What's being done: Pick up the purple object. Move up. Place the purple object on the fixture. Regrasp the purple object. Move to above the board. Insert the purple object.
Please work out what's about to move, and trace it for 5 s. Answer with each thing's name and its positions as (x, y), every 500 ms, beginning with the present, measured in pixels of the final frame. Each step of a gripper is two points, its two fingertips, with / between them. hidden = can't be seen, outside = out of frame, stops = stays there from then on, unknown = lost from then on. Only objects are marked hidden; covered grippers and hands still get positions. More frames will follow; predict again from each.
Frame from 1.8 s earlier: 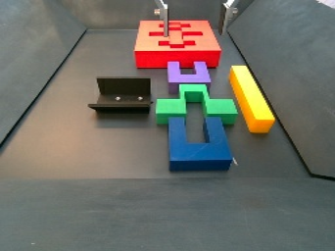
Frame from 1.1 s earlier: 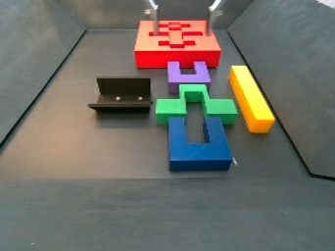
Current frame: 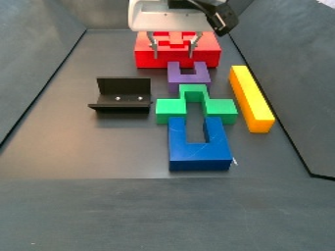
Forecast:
gripper: (155, 55)/(187, 56) (153, 51)/(184, 53) (153, 55)/(184, 56) (148, 59)/(179, 61) (146, 61)/(177, 62) (151, 55)/(182, 58) (153, 58)/(184, 60) (151, 64)/(182, 66) (157, 69)/(187, 70) (158, 71)/(188, 72) (167, 71)/(180, 72)

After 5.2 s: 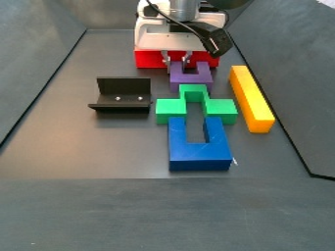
purple U-shaped block: (191, 77) (192, 76) (192, 76) (195, 61) (200, 60) (181, 43) (162, 26) (147, 21) (139, 33) (130, 45) (123, 61)
gripper: (167, 71)/(181, 71) (168, 70)/(181, 71) (169, 69)/(182, 70) (169, 55)/(183, 56) (174, 53)/(189, 54) (153, 38)/(168, 40) (130, 10)/(147, 11) (117, 2)/(135, 2) outside (99, 14)/(119, 17) (96, 42)/(115, 43)

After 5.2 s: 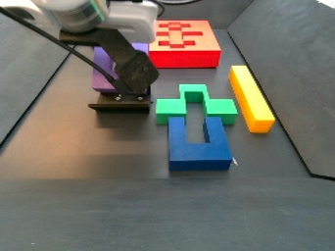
purple U-shaped block: (120, 69) (122, 77) (120, 81) stops
gripper: (94, 47)/(113, 48) (97, 57)/(115, 58) (95, 65)/(112, 66) (83, 64)/(121, 67) (68, 40)/(111, 44) (55, 29)/(97, 37) (43, 27)/(85, 38) (38, 2)/(86, 13) (45, 5)/(92, 10) (55, 12)/(99, 12) (59, 22)/(98, 24)

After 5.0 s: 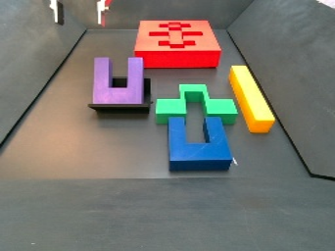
gripper: (59, 22)/(98, 24) (74, 33)/(111, 29) (83, 48)/(119, 43) (75, 58)/(111, 55) (80, 67)/(115, 63) (82, 74)/(116, 70) (91, 73)/(107, 71) (90, 72)/(106, 71) (92, 72)/(107, 70) (90, 62)/(106, 60) outside

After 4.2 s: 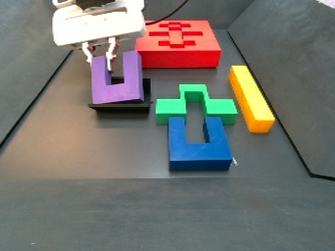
purple U-shaped block: (117, 79) hidden hidden hidden hidden hidden hidden hidden (179, 1) (178, 3) (176, 7)
gripper: (94, 73)/(110, 71) (82, 36)/(100, 32) outside outside outside outside outside outside outside outside outside

